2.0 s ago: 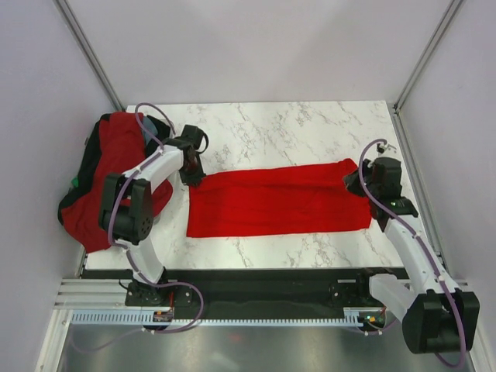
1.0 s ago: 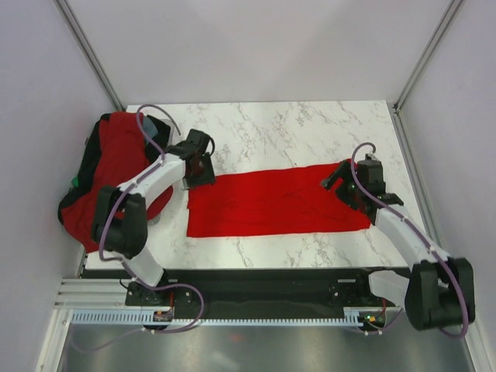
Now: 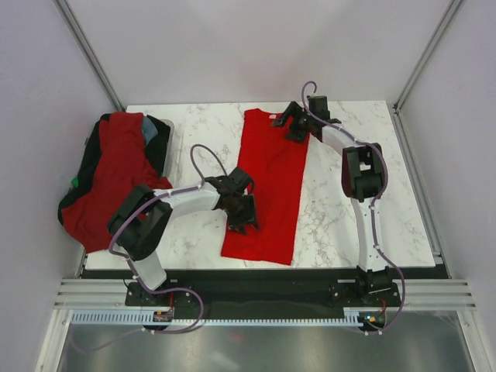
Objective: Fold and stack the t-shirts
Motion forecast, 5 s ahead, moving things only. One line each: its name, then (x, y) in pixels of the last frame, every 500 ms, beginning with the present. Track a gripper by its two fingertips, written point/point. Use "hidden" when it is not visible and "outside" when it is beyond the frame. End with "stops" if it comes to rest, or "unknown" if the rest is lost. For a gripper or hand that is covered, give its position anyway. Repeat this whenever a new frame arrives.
red t-shirt: (268, 187) (267, 184) (267, 184) (267, 184) (267, 184) (267, 184) (267, 184) (268, 183) (267, 162) (267, 159) (267, 157)
robot's left gripper: (246, 232)/(258, 229) (254, 226)/(267, 222) (234, 220)/(249, 216) (219, 247)/(233, 243) (221, 250)/(234, 246) (225, 252)/(234, 249) (234, 251)/(234, 251) (240, 237)/(240, 237) (241, 181)/(241, 181) (237, 160)/(237, 160) (240, 153)/(240, 153)
robot's right gripper: (273, 127)/(286, 137) (264, 123)/(277, 133) (278, 124)/(296, 133) (295, 232)/(314, 236) (293, 248)/(305, 251) (294, 252)/(298, 253) (296, 253)/(296, 253) (298, 239)/(298, 239) (296, 179)/(296, 179) (294, 161)/(294, 161) (296, 160)/(296, 160)

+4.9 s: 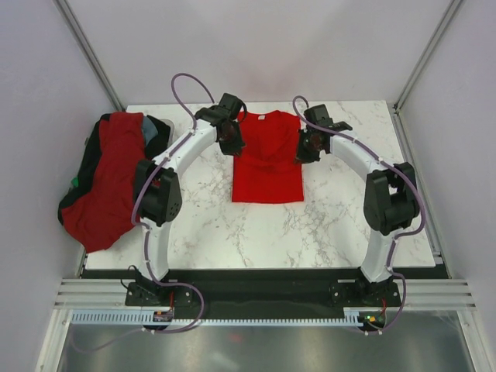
red t-shirt: (267, 157) (267, 156) (267, 156) (267, 156) (267, 156) (267, 156) (267, 156) (266, 165) (264, 179) (266, 174) (265, 172)
robot's left gripper: (240, 155)/(240, 155) (225, 146)/(241, 138) (218, 160)/(234, 152) (217, 193)/(233, 186) (220, 206)/(234, 200) (228, 206)/(237, 201) (238, 200)/(238, 200) (235, 201)/(235, 201) (236, 212)/(236, 212) (236, 177)/(236, 177) (233, 159)/(233, 159)
robot's right gripper: (296, 162)/(296, 162) (286, 131)/(304, 136) (300, 177)/(315, 183) (295, 191)/(305, 196) (299, 199)/(300, 199) (298, 199)/(298, 199) (297, 199)/(297, 199) (301, 202)/(302, 202) (305, 205)/(306, 205) (305, 172)/(305, 172) (296, 151)/(296, 152)

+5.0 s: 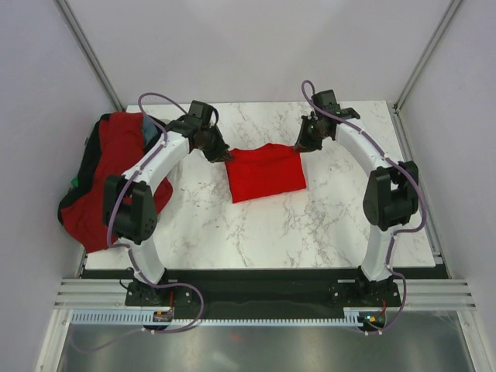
red t-shirt: (265, 172) (264, 168) (263, 166) (263, 166) (263, 166) (263, 166) (265, 165) (287, 160) (321, 148) (352, 133) (363, 125)
robot's left gripper: (232, 158)/(232, 158) (225, 150)/(236, 141) (219, 146)/(233, 134) (215, 186)/(231, 176) (208, 201)/(224, 192) (196, 209)/(213, 204) (189, 211)/(207, 207) (186, 210)/(203, 206) stops
robot's right gripper: (295, 150)/(296, 151) (279, 135)/(296, 141) (288, 155)/(304, 161) (279, 166)/(285, 169) (289, 194)/(296, 197) (286, 147)/(305, 152) (286, 147)/(300, 153) (298, 154)/(298, 154) (357, 131)/(357, 131) (383, 120)/(383, 120) (391, 108)/(391, 108)

